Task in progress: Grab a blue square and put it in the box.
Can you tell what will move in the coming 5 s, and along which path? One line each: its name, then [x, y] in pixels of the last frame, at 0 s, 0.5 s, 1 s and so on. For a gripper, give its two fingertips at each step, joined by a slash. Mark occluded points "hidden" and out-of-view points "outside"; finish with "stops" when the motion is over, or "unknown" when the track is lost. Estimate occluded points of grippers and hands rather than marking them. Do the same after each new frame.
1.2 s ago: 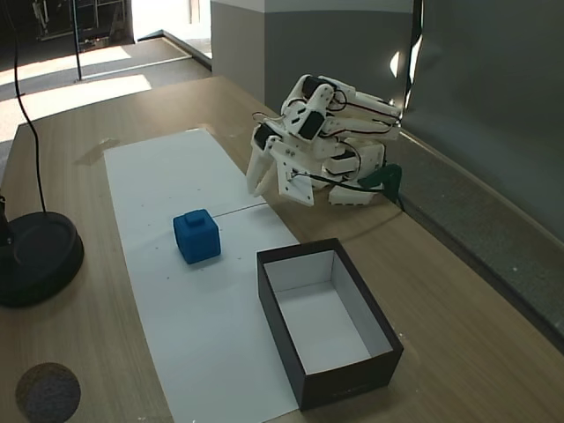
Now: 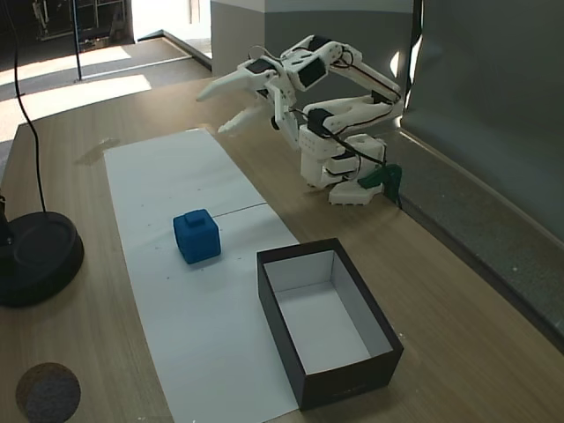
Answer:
blue cube: [196, 236] [196, 236] [196, 236] [200, 163] [204, 72] [288, 176] [348, 271] [319, 321] stops
white robot gripper: [196, 100]/[219, 131] [170, 176]/[215, 177] [173, 223]/[211, 220] [183, 155]/[214, 155] [193, 61]/[218, 64] [287, 175]/[293, 168] [356, 270]/[346, 253] [325, 256]/[319, 236] [291, 135]/[306, 124] [259, 99]/[266, 99] [241, 77]/[241, 84]

